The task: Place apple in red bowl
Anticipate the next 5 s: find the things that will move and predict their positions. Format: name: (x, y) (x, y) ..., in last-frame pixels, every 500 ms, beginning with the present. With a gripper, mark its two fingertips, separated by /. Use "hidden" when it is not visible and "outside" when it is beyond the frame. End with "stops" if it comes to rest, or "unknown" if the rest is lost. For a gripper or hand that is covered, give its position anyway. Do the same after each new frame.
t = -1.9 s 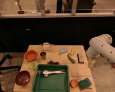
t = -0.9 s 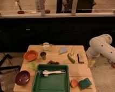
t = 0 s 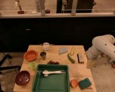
red-orange apple: (74, 83) (74, 83) (74, 83) (74, 83) (74, 83) (74, 83) (74, 83) (74, 83) (74, 83) (75, 83) (78, 81)
robot's right gripper: (88, 67)/(85, 54) (86, 72)/(82, 59) (82, 77)/(76, 64) (82, 78)/(76, 64) (80, 83)/(77, 69) (78, 86)/(75, 71) (76, 88)/(73, 74) (75, 90)/(72, 75) (74, 90)/(72, 76) (74, 86)/(73, 80) (77, 80)/(77, 79)

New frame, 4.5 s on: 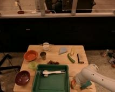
red-orange apple: (75, 83) (78, 81) (78, 75) (72, 70) (61, 68) (48, 67) (48, 67) (47, 66) (43, 62) (38, 57) (34, 54)
robot's right gripper: (74, 86)/(73, 80) (77, 80)/(77, 79) (78, 74)/(78, 73) (72, 70)/(72, 69) (60, 67)/(60, 66) (47, 67)/(47, 66) (47, 67)/(47, 66) (46, 66)/(46, 65) (42, 60)/(41, 59) (37, 57)/(37, 56) (33, 54)/(33, 53)

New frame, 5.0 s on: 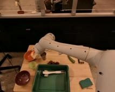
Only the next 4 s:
red-orange apple: (34, 54) (32, 52) (31, 52) (30, 52) stops
robot's right gripper: (33, 54)/(33, 53) (31, 52)/(31, 51) (28, 51)/(28, 51) (28, 51)/(28, 50) (29, 52)/(29, 51) (29, 52)/(29, 51) (29, 52)/(29, 52) (29, 53)/(29, 51) (29, 55)/(28, 49)

